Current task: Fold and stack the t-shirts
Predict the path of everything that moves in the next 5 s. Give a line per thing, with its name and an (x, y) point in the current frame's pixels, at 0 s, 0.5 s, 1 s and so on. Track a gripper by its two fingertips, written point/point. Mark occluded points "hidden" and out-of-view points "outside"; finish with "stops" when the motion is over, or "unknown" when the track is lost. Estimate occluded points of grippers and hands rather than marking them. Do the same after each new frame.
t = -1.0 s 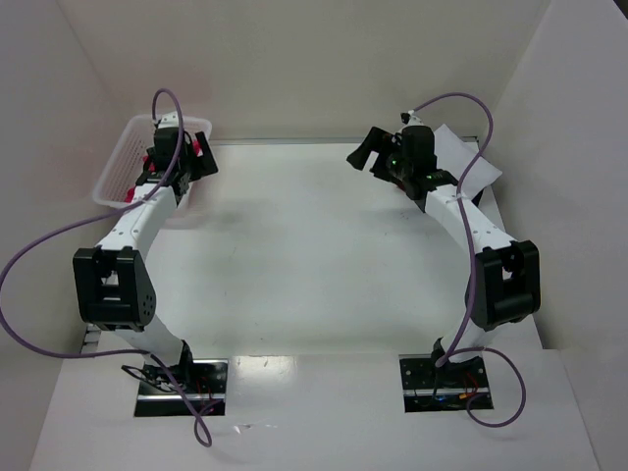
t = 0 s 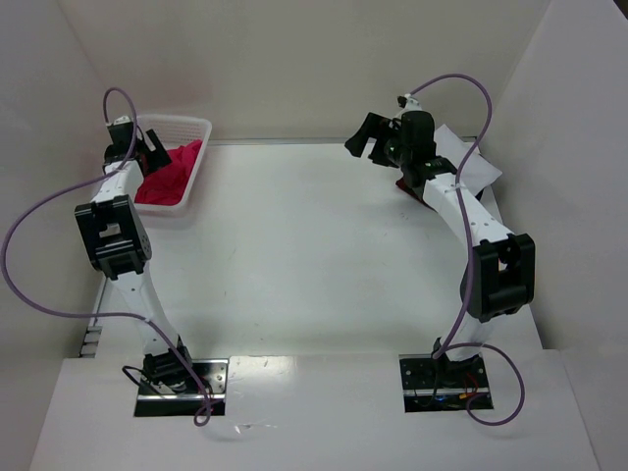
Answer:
red t-shirt: (165, 177) (165, 177) (165, 177) (173, 120) (271, 174) (274, 230) (277, 266) (277, 266) (275, 266) (299, 236) (330, 255)
left gripper: (150, 131)/(134, 138) (159, 147)/(145, 156) (160, 167)/(156, 170) (175, 105)/(170, 106) (218, 139)/(213, 143) (235, 163)/(221, 166) (227, 178)/(208, 183) (222, 175)/(204, 183) (223, 176)/(206, 183) (244, 189)/(226, 192) (275, 209)/(258, 210)
right gripper: (351, 152)/(374, 161) (351, 152)/(374, 161) (351, 152)/(374, 161) (366, 144)/(393, 153) (380, 170)/(399, 193) (340, 223)/(363, 232) (300, 279)/(323, 277) (289, 278)/(306, 278) (289, 269)/(294, 270) (348, 182)/(351, 187) (389, 220)/(390, 225)

